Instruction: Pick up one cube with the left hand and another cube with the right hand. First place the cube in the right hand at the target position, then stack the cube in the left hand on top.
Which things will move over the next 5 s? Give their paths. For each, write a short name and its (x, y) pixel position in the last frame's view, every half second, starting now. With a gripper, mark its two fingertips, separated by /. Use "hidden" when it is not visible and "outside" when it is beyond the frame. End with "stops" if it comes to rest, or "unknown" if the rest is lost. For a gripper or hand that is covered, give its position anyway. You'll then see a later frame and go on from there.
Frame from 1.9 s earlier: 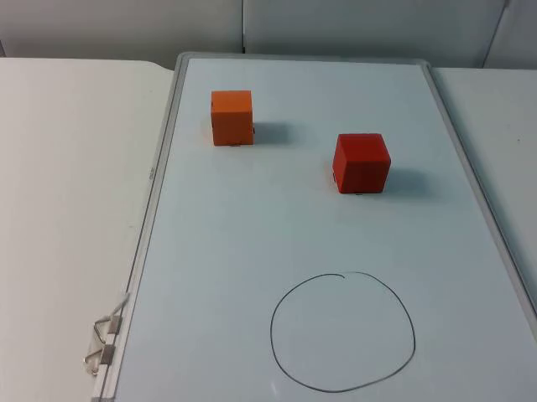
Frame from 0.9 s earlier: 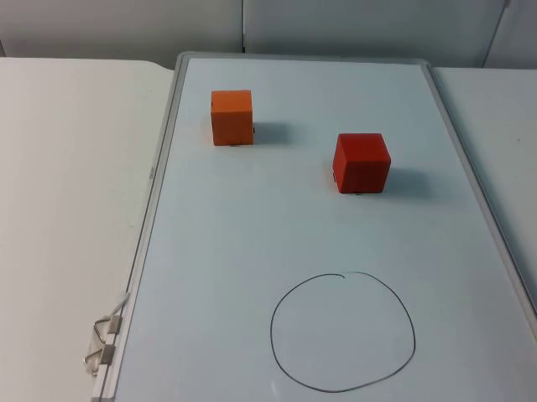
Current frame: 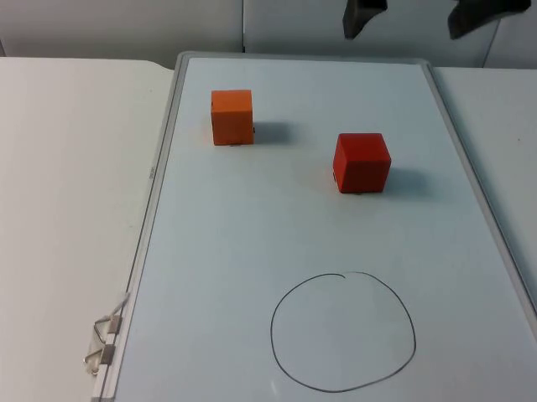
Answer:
red cube: (362, 163) (362, 163) (362, 163) (362, 159) (365, 143) hidden hidden hidden hidden hidden hidden
robot's right gripper: (354, 38)/(434, 39) (335, 128)/(408, 127) (317, 151)/(385, 153) (331, 163)/(369, 164) (348, 91)/(387, 91) outside stops

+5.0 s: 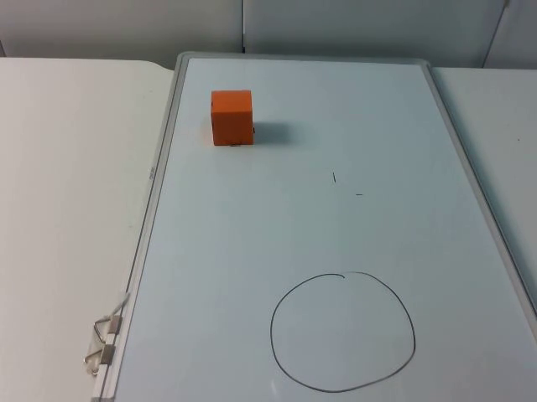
robot's left gripper: outside outside outside outside (215, 28)/(287, 31) (208, 90)/(274, 96) (205, 110)/(268, 115) (220, 107)/(261, 109) (217, 85)/(253, 88) outside outside

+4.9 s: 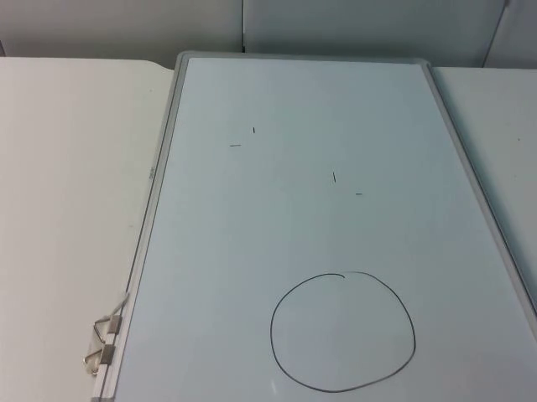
red cube: hidden hidden hidden (493, 94) (415, 249) (374, 303) (354, 325) (350, 322) (347, 319) stops
robot's right gripper: outside outside outside (441, 107)/(485, 92) (380, 237)/(423, 219) (332, 309)/(373, 287) (315, 334)/(354, 311) (313, 338)/(351, 314) (322, 359)/(378, 321) (293, 215)/(367, 181) outside

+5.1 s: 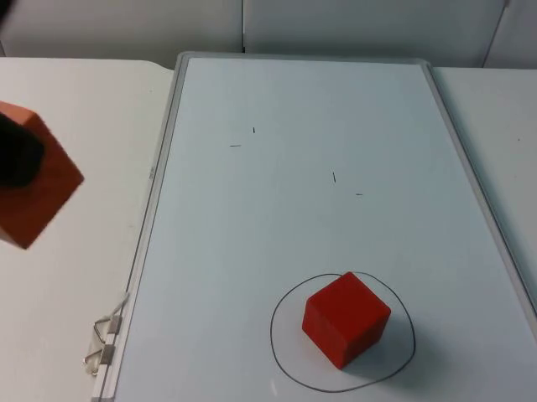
orange cube: (18, 173) (178, 143) (318, 235) (349, 272) (351, 278) stops
robot's left gripper: outside/(20, 152) (164, 112)/(212, 131) (330, 215)/(377, 252) (346, 248)/(390, 282) (345, 255)/(387, 289) (344, 252)/(386, 287) (346, 255)/(387, 289) (334, 261)/(391, 307) (361, 42)/(452, 80) outside outside

